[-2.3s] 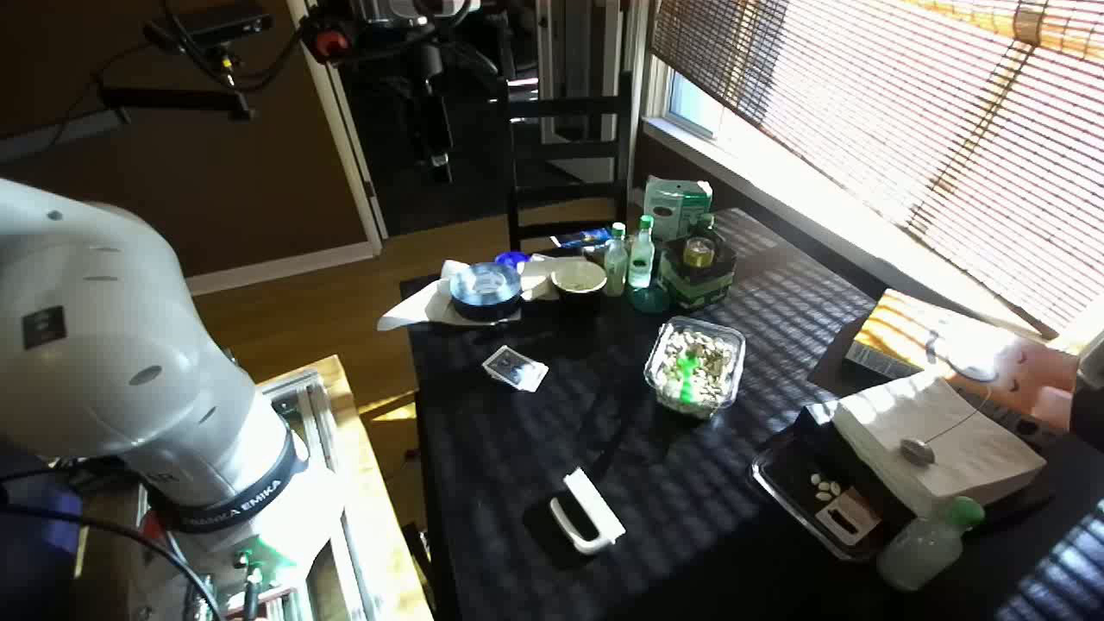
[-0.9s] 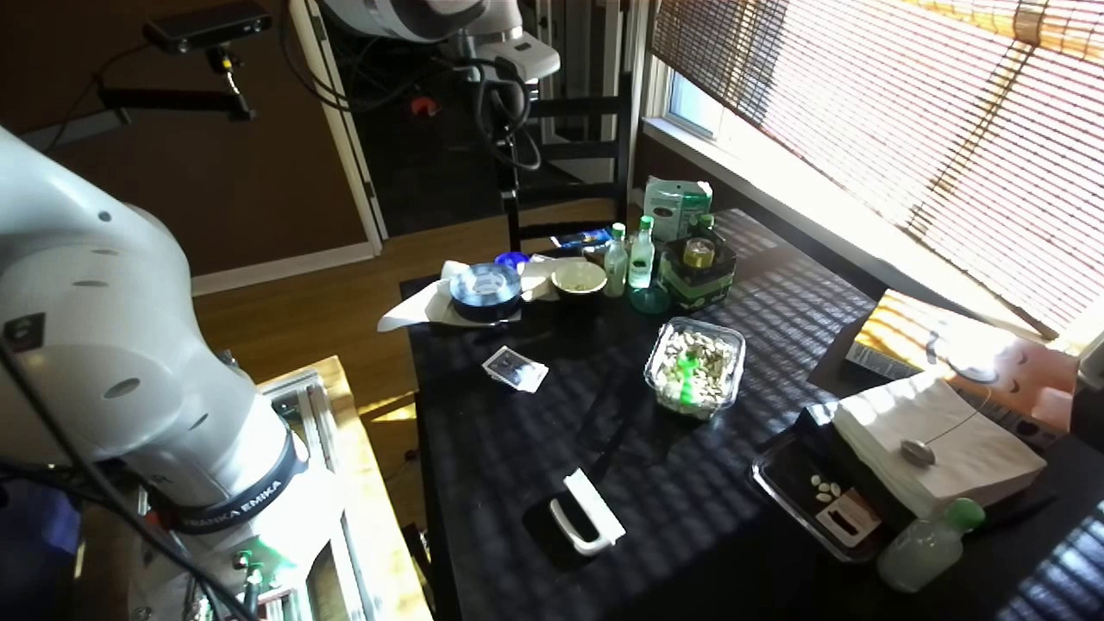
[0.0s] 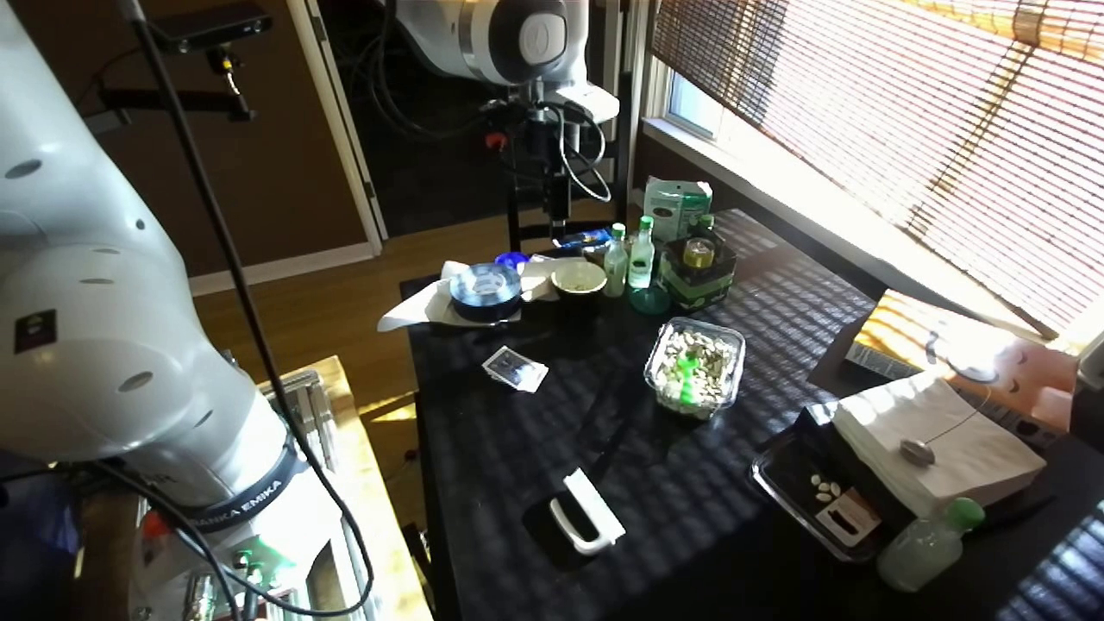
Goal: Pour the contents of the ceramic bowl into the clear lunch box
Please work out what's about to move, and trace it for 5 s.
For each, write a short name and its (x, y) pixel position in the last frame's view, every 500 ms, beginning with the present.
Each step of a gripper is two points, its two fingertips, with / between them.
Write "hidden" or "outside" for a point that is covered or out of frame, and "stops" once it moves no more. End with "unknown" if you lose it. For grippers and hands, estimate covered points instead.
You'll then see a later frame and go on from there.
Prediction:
black ceramic bowl with cream interior: (578, 283) (578, 283) (578, 283) (578, 283) (578, 283) (590, 280) (602, 276) (627, 267) (681, 270) (731, 281) (730, 294)
gripper: (559, 237)/(552, 212) (588, 285)/(574, 258) (590, 298)/(577, 271) (595, 300)/(587, 281) (595, 302)/(591, 293) (595, 295)/(593, 293) (614, 291)/(612, 289) (647, 280)/(646, 277) (691, 277)/(690, 274) (771, 292)/(768, 290) (746, 289)/(743, 288)

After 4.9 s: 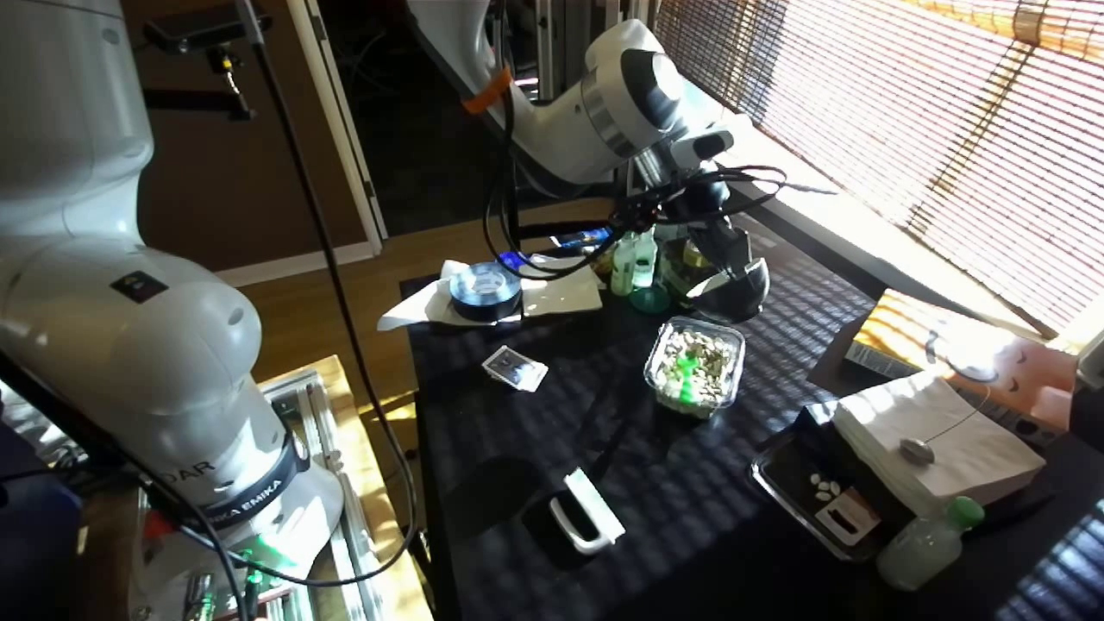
black ceramic bowl with cream interior: (730, 291) (729, 307) (723, 304) (738, 298) (767, 313) (795, 328) (814, 340) (777, 327) (766, 305) (759, 284) (767, 292)
gripper: (747, 289)/(744, 288) (745, 302)/(743, 302) (727, 285)/(725, 286) (740, 276)/(739, 278) (756, 272)/(756, 275) (791, 290)/(789, 293) (826, 337)/(824, 337) (785, 336)/(784, 334) (767, 314)/(766, 311) (747, 301)/(748, 298) (762, 316)/(764, 313)

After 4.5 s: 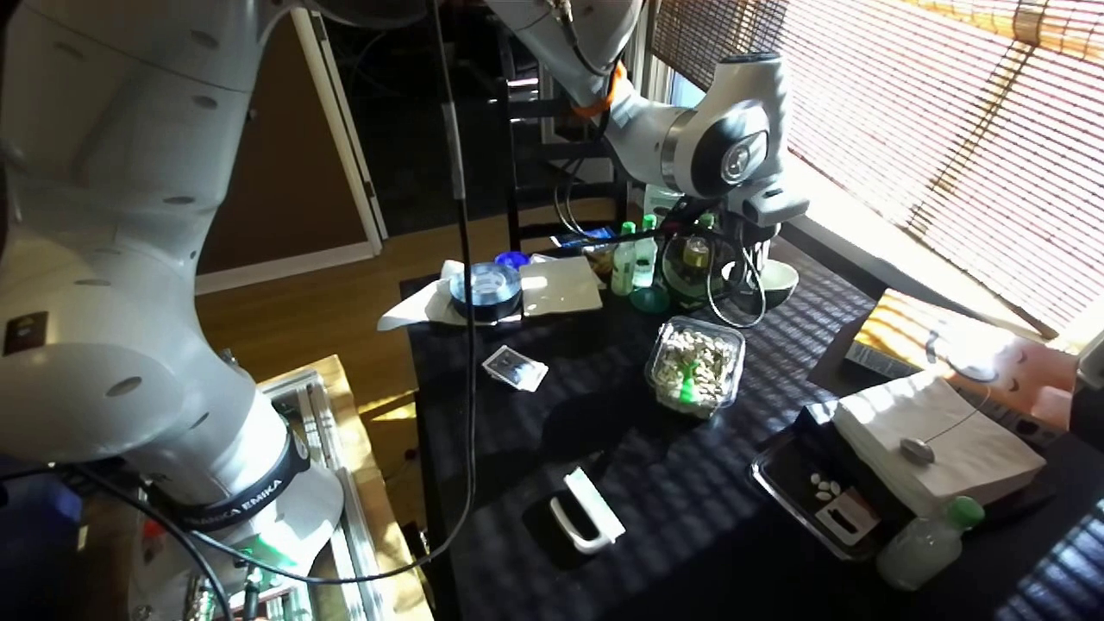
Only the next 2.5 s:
black ceramic bowl with cream interior: (759, 283) (768, 293) (777, 302) (780, 310) stops
gripper: (748, 301)/(750, 298) (761, 316)/(762, 313) (759, 315)/(761, 313) (767, 326)/(769, 324) stops

